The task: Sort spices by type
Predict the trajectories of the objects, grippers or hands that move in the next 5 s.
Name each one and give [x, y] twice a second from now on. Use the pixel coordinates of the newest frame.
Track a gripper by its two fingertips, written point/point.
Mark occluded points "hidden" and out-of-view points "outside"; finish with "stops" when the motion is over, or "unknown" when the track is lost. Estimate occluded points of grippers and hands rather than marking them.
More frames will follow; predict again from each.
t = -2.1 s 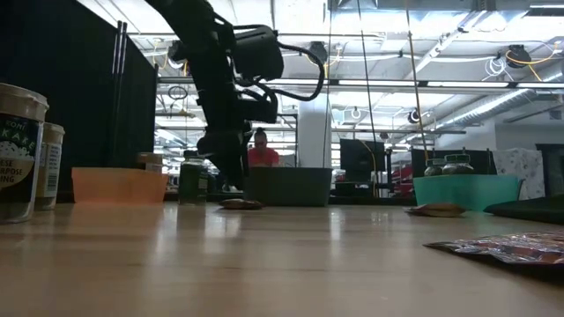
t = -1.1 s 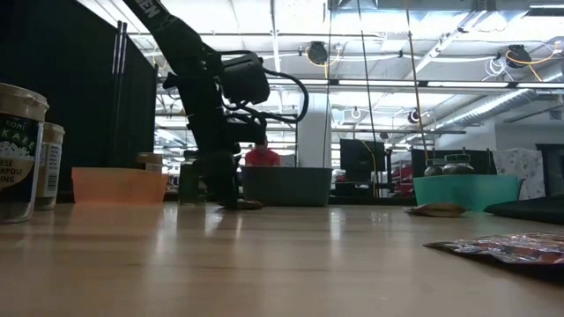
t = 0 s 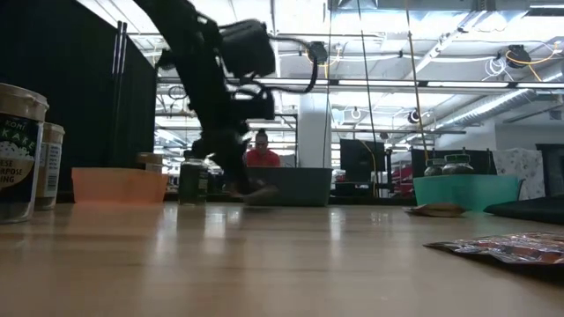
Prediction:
small red spice packet: [253, 191] [284, 119] [274, 132] [273, 149] [272, 155] [271, 156] [271, 156] hidden hidden hidden hidden
robot's left gripper: [248, 188]/[248, 188] [282, 119]/[282, 119] [272, 131]/[272, 131] [275, 148]/[275, 148] [270, 155]/[270, 155] [270, 155]/[271, 156] [270, 155]/[271, 156] [267, 149]/[270, 153] [245, 102]/[246, 101] [115, 44]/[100, 27] [79, 1]/outside

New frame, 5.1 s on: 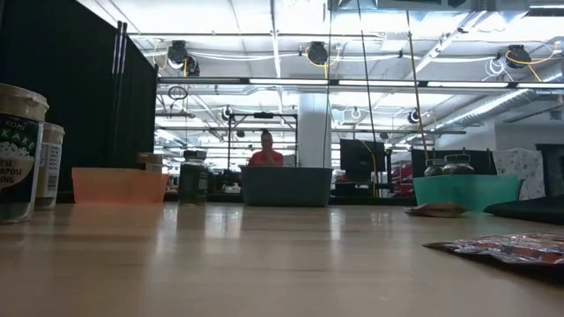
robot's left gripper: outside [26, 22]/[20, 17] [33, 41]/[8, 20] [28, 58]/outside [17, 83]/outside [37, 90]/[7, 66] [32, 90]/outside [37, 91]/outside [21, 109]/outside [26, 123]/outside [22, 133]/outside

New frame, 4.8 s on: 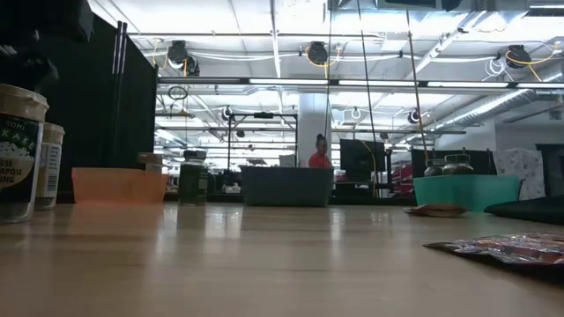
furikake jar with black label: [14, 153] [40, 139] [134, 88] [144, 107] [139, 129] [133, 148] [132, 156] [130, 157] [129, 158] [131, 167] [134, 172]
robot's left gripper: [26, 134]/outside [25, 122]/outside [135, 70]/[148, 67] [152, 93]/[165, 99] [133, 110]/[150, 113] [120, 136]/[138, 140] [128, 142]/[145, 143] [124, 144]/[142, 144] [122, 144]/[142, 144] [124, 154]/[144, 156] [125, 155]/[150, 158]

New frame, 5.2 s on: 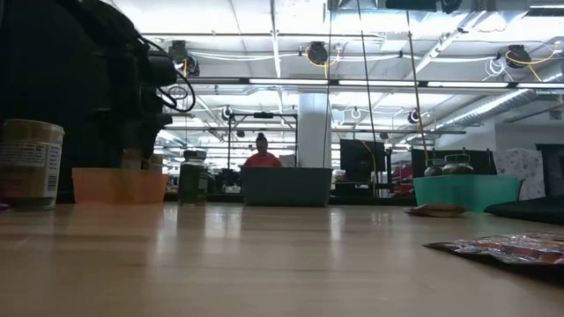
brown spice packet: [436, 210] [436, 210] [436, 210] [436, 210] [436, 210] [436, 210] [436, 207] [421, 192] [372, 159] [304, 115] [291, 126]
robot's left gripper: [122, 153]/[147, 157] [151, 121]/[173, 114] [194, 89]/[212, 76] [208, 81]/[222, 73] [206, 72]/[221, 74] [206, 66]/[217, 77] [202, 68]/[212, 81] stops
robot's right gripper: outside/[387, 5] outside/[387, 5] outside/[387, 4] [373, 10]/[380, 16] [398, 110]/[403, 113] [437, 183]/[439, 177] [440, 216]/[441, 208] [439, 211]/[439, 211] [346, 156]/[346, 156] [283, 112]/[284, 112] [280, 125]/[282, 126]

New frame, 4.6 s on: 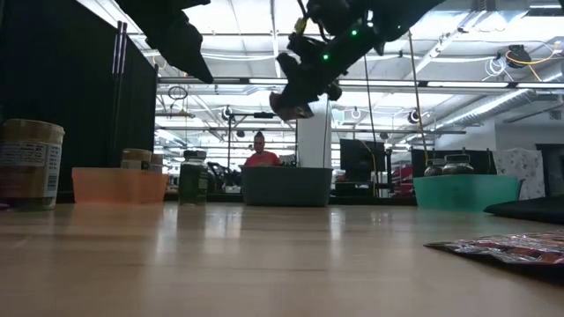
brown spice packet: [291, 107] [291, 131] [293, 142] [296, 152] [296, 161] [293, 166] hidden hidden hidden hidden hidden
robot's left gripper: [202, 69]/[212, 81] [202, 68]/[212, 81] [201, 69]/[212, 81] [199, 70]/[209, 83] [199, 70]/[209, 83] [197, 72]/[207, 85] [197, 72]/[207, 85] [197, 72]/[208, 84] [197, 74]/[210, 83] [195, 83]/[211, 84] [191, 103]/[216, 96]
robot's right gripper: [279, 107]/[280, 107] [277, 127]/[278, 128] [282, 149]/[284, 149] [279, 147]/[287, 150] [275, 146]/[291, 151] [269, 153]/[292, 162] [282, 141]/[304, 148] [321, 87]/[335, 94] [407, 102]/[412, 110] [499, 148]/[491, 146] [433, 92]/[440, 89]

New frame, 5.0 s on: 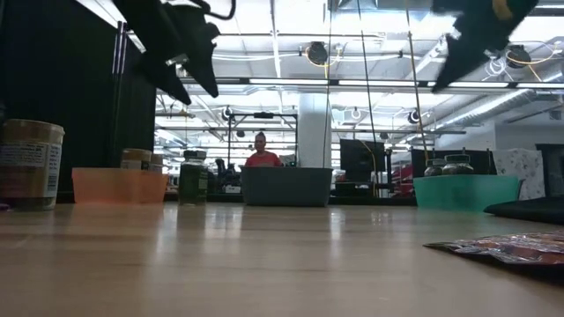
green herb bottle: [193, 178] [193, 178] [193, 178] [193, 178] [193, 178] [193, 178] [194, 178] [208, 177] [235, 172] [265, 152] [299, 117]
robot's left gripper: [191, 103]/[216, 96] [178, 122]/[204, 120] [185, 137]/[210, 138] [180, 153]/[205, 159] [182, 156]/[205, 162] [185, 156]/[207, 161] [187, 158]/[205, 161] [192, 159]/[204, 161] [233, 149]/[236, 144] [247, 134]/[247, 133] [285, 96]/[283, 94]
robot's right gripper: [433, 92]/[440, 89] [408, 49]/[419, 50] [408, 49]/[418, 50] [408, 50]/[419, 50] [408, 50]/[419, 51] [408, 50]/[419, 51] [408, 50]/[419, 51] [408, 50]/[418, 51] [408, 50]/[418, 52] [401, 61]/[407, 61] [343, 56]/[340, 67]

